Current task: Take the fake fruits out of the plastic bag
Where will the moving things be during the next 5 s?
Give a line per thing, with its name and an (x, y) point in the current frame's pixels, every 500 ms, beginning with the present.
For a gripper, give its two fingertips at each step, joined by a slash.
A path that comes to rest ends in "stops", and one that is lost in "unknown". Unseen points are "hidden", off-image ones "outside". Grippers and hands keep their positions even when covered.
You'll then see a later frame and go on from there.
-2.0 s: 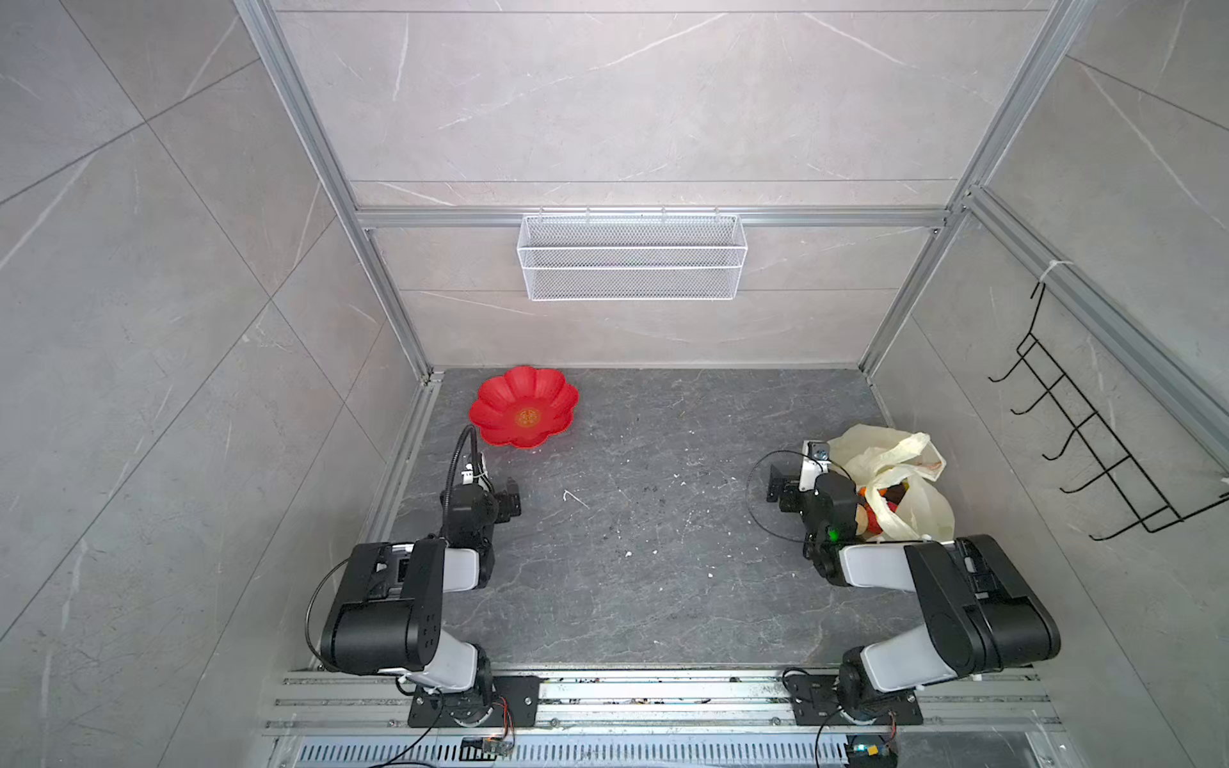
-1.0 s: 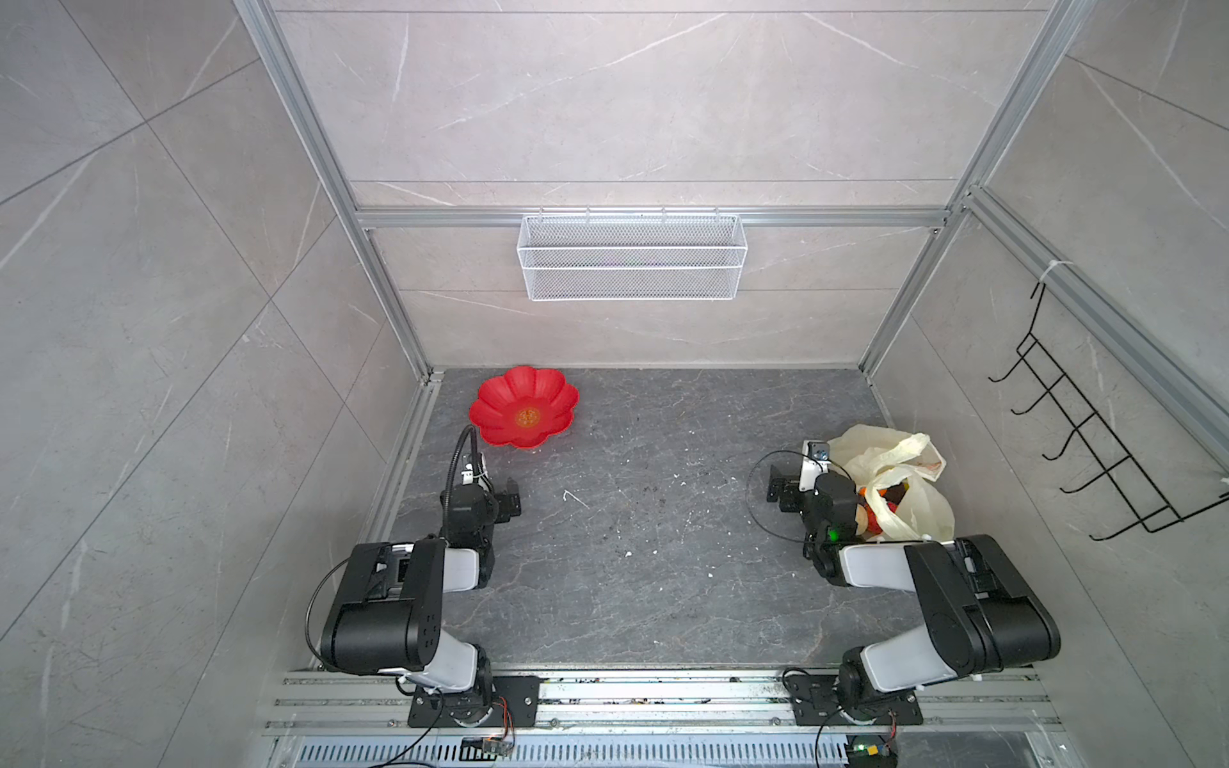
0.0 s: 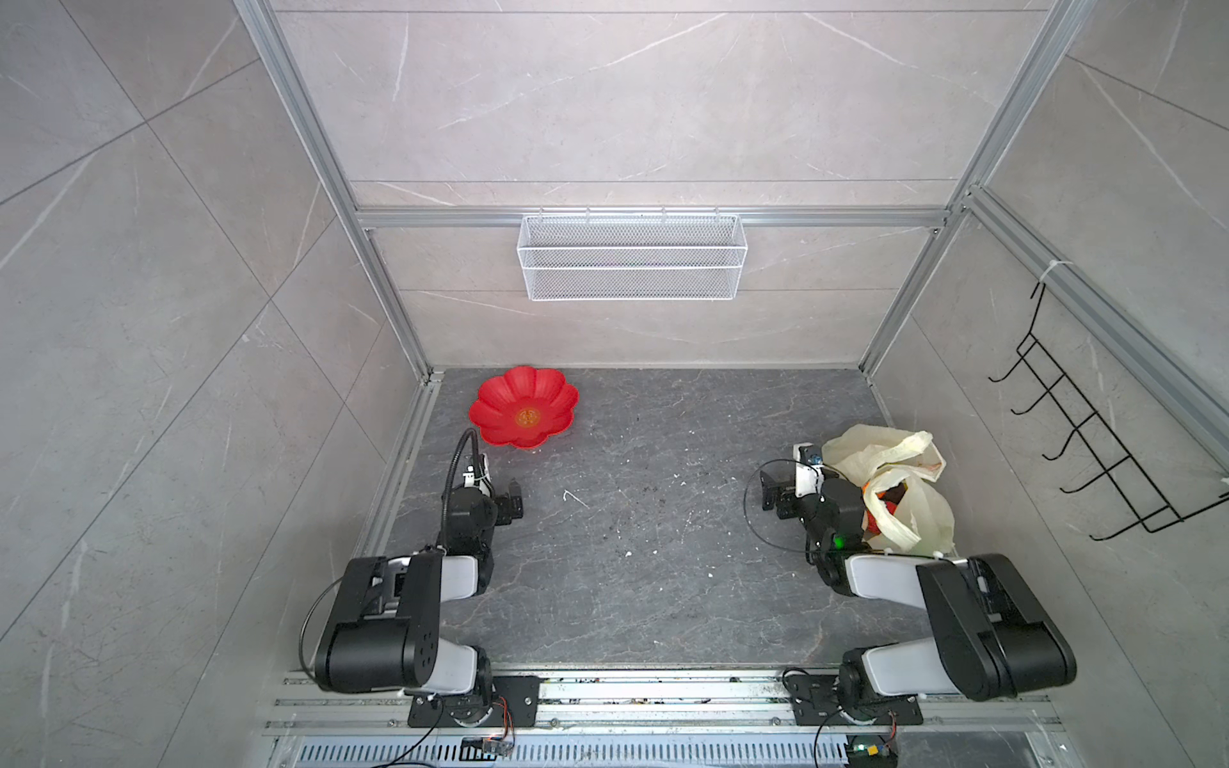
cream plastic bag: (887, 492) (881, 493) (874, 495) (872, 495) (869, 495) (866, 495) (866, 495) (849, 490) (806, 475) (676, 439) (623, 454)
fake orange: hidden (864, 486) hidden hidden (863, 489) (867, 491) (868, 488) (868, 488) hidden (620, 434) (604, 470)
green fake grapes: hidden hidden (835, 493) (835, 493) (835, 493) hidden (835, 493) (820, 483) (782, 458) (640, 432) hidden
left gripper: (517, 482)/(499, 482) (545, 480)/(526, 480) (543, 489)/(529, 473) (551, 500)/(534, 480) (557, 507)/(540, 484) (624, 501)/(617, 477) (750, 500)/(761, 480) (774, 493)/(790, 477) (718, 433)/(723, 421) (611, 408)/(609, 397) (572, 460)/(567, 450)
right gripper: (764, 474)/(783, 474) (759, 445)/(801, 449) (803, 436)/(845, 427) (833, 490)/(858, 465) (851, 520)/(864, 491) (877, 526)/(884, 513) (894, 533)/(900, 524) (866, 516)/(871, 506) (804, 466)/(807, 456) (719, 416)/(720, 406) (692, 423)/(694, 413)

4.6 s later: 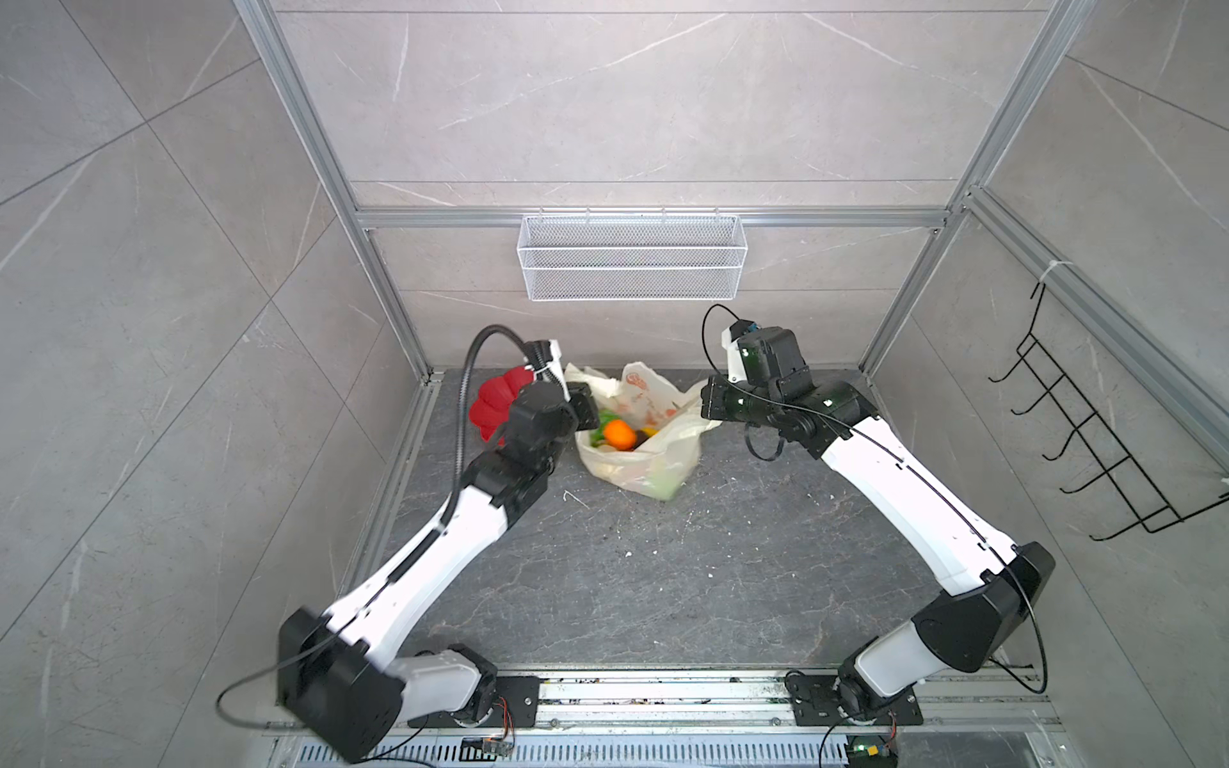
cream plastic bag: (641, 430) (621, 458) (600, 486) (589, 497) (585, 497) (582, 497) (583, 497) (600, 494) (640, 480) (642, 490) (643, 493)
red flower-shaped bowl: (522, 407) (495, 404) (468, 401) (457, 399) stops
fake orange: (620, 434) (601, 476) (582, 517) (577, 534) (577, 535) (578, 536) (580, 536) (586, 528) hidden (646, 526) (640, 528)
left gripper: (588, 411)/(584, 399) (570, 468)/(565, 458) (552, 524)/(545, 516) (552, 543)/(544, 536) (561, 537)/(552, 530) (564, 533)/(555, 527) (558, 535)/(551, 529) (557, 528)/(550, 521) (577, 488)/(572, 477) (603, 511)/(609, 483) (662, 514)/(670, 487)
right gripper: (703, 409)/(705, 399) (690, 425)/(692, 415) (677, 441)/(679, 431) (654, 466)/(656, 455) (625, 501)/(625, 487) (610, 525)/(610, 510) (627, 526)/(627, 515) (662, 516)/(663, 506) (694, 482)/(696, 473) (688, 495)/(690, 486) (691, 495)/(693, 486)

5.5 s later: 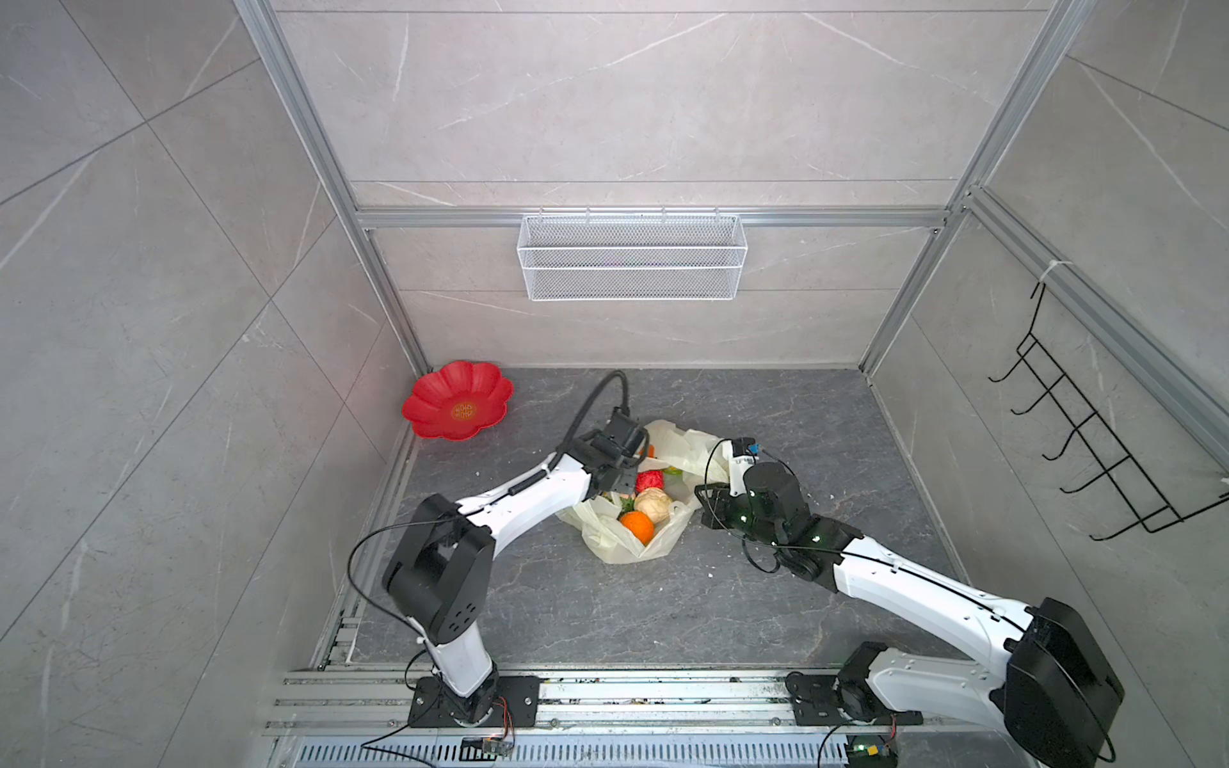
cream plastic bag: (641, 492) (630, 492) (633, 490) (633, 491) (630, 490) (632, 490) (631, 495) (635, 497) (674, 488) (702, 484) (700, 485)
fake orange: (636, 526) hidden hidden hidden hidden hidden (635, 525) (637, 525) (660, 513) (687, 510) (689, 515)
beige fake fruit: (653, 505) hidden hidden hidden hidden hidden (657, 507) (660, 508) (683, 504) (710, 502) (709, 503)
green fake grapes: (622, 503) (618, 488) hidden hidden hidden hidden (601, 497) (605, 505) (639, 483) (667, 471) (666, 472)
left gripper: (639, 463)/(643, 455) (603, 449)/(603, 440) (604, 445)/(602, 434) (633, 473)/(622, 449) (679, 522)/(661, 504) (670, 524)/(659, 514) (613, 540)/(607, 532) (581, 530)/(575, 522) (615, 490)/(612, 480) (637, 485)/(635, 475) (639, 494)/(637, 482)
right gripper: (697, 499)/(699, 490) (697, 522)/(699, 513) (704, 521)/(706, 511) (697, 528)/(699, 518) (691, 532)/(693, 522) (690, 528)/(692, 519) (694, 535)/(696, 525) (695, 546)/(698, 537) (715, 551)/(719, 542) (722, 551)/(734, 544) (722, 547)/(746, 543)

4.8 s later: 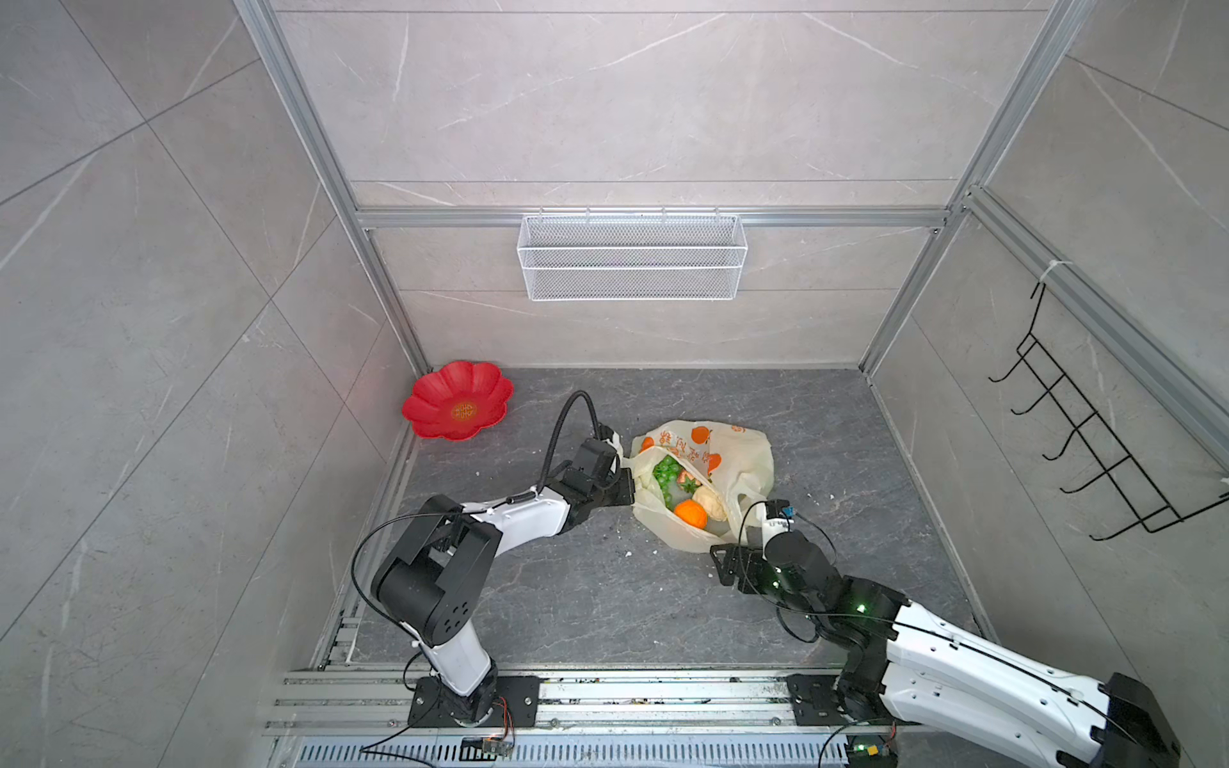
red flower-shaped bowl: (457, 399) (457, 399) (457, 399) (457, 399) (457, 399) (462, 404) (492, 435) (535, 491) (577, 546) (586, 557) (586, 557)
left gripper: (634, 492)/(632, 482) (646, 497)/(646, 483) (613, 480)/(611, 461) (520, 438)/(512, 421) (467, 427)/(460, 410) (462, 444)/(459, 430) (473, 478)/(475, 464) (506, 534)/(509, 520) (539, 590)/(543, 576) (554, 557)/(562, 534) (636, 464)/(633, 441)
right gripper: (712, 551)/(735, 545) (737, 540)/(762, 538) (752, 526)/(778, 528) (762, 520)/(790, 525) (775, 527)/(806, 533) (779, 532)/(808, 537) (766, 529)/(794, 533) (755, 516)/(782, 520) (743, 502)/(769, 508) (735, 496)/(760, 501) (721, 500)/(749, 503)

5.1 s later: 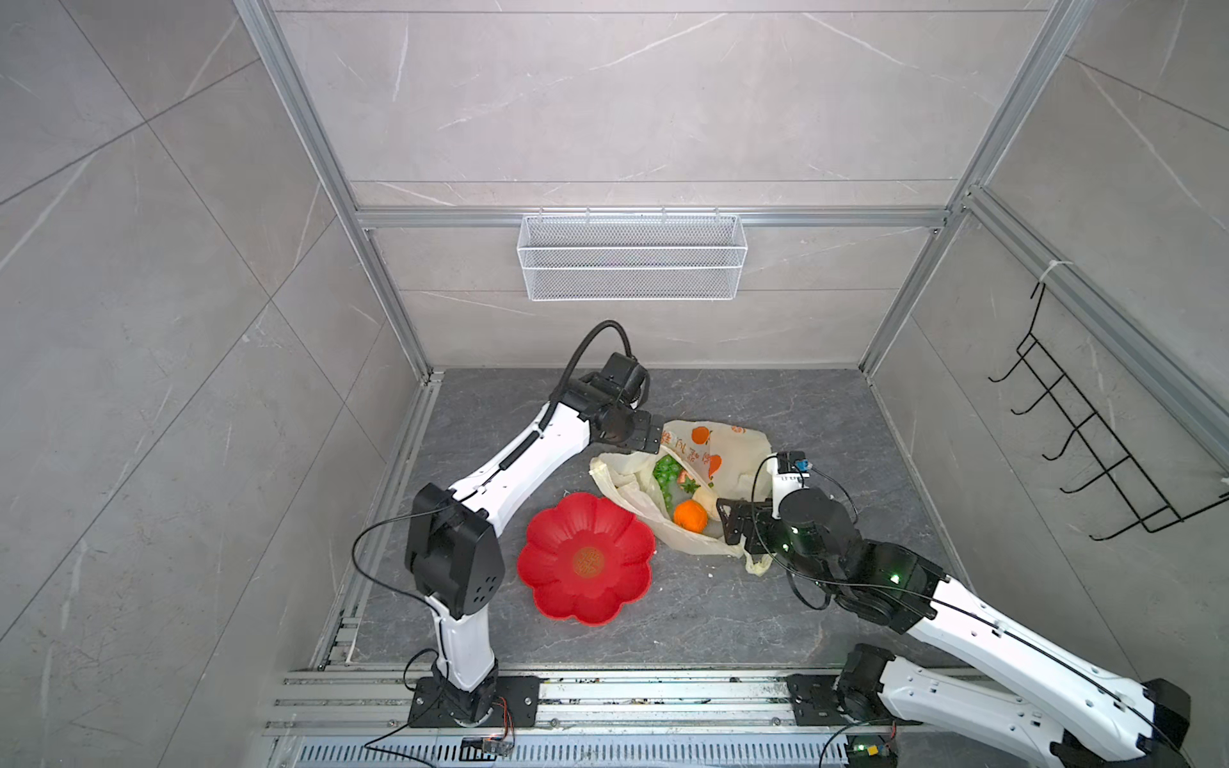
cream plastic bag: (691, 490) (691, 490) (688, 476) (592, 424) (509, 415) (499, 429) (498, 432) (506, 432) (559, 464) (566, 493) (563, 499)
red flower-shaped bowl: (586, 557) (586, 557) (586, 557) (586, 557) (586, 557) (586, 557) (596, 554) (671, 533) (717, 526) stops
fake orange: (689, 515) (689, 515) (688, 513) (609, 449) (545, 424) (529, 437) (526, 441) (541, 438) (597, 472) (590, 480) (590, 489)
beige fake fruit: (709, 503) (709, 503) (710, 499) hidden hidden (518, 425) (515, 430) hidden hidden (592, 474) hidden
red fake fruit: hidden hidden hidden (624, 426) hidden hidden hidden hidden hidden (576, 516) (572, 520)
green fake grapes: (666, 472) (666, 472) (674, 457) (582, 417) hidden hidden hidden hidden hidden (566, 534) (563, 536)
left gripper: (653, 445)/(647, 422) (670, 467)/(678, 449) (659, 422)/(664, 413) (545, 401)/(548, 393) (525, 451)/(525, 439) (504, 475)/(502, 463) (504, 479)/(502, 468) (537, 473)/(535, 461) (579, 519)/(577, 507) (548, 565)/(544, 554) (542, 574)/(538, 562)
right gripper: (718, 501)/(747, 503) (732, 501)/(761, 505) (735, 503)/(764, 507) (703, 509)/(732, 508) (638, 514)/(658, 508) (633, 532)/(642, 543) (650, 531)/(655, 539) (726, 528)/(730, 538) (769, 537)/(773, 547) (734, 513)/(736, 490) (605, 495)/(599, 468)

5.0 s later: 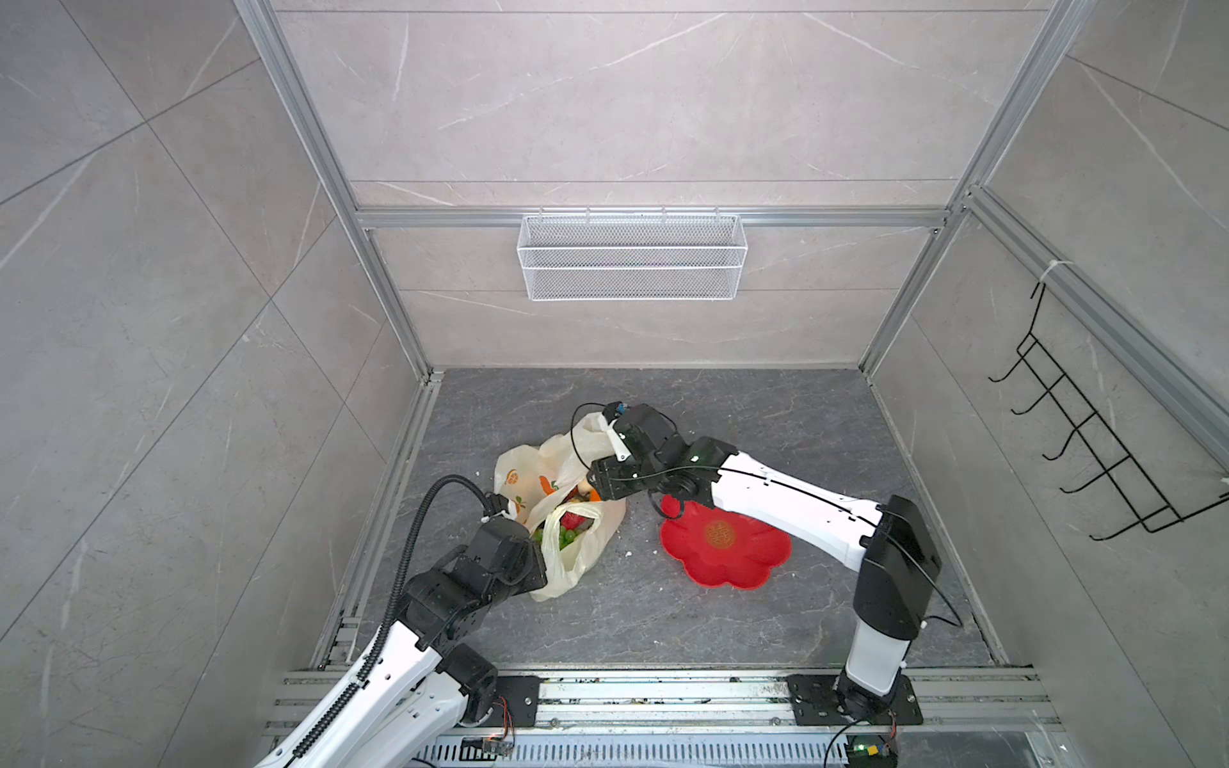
fake orange: (590, 490) (598, 497) (602, 504) (605, 509) hidden hidden hidden hidden hidden (737, 526) (735, 524)
right gripper: (595, 493)/(590, 467) (604, 543)/(596, 527) (617, 576)/(610, 561) (619, 550)/(607, 521) (597, 534)/(584, 504) (597, 526)/(584, 500) (608, 528)/(595, 503) (664, 527)/(652, 500) (712, 526)/(713, 503) (721, 531)/(753, 517) (718, 530)/(755, 515)

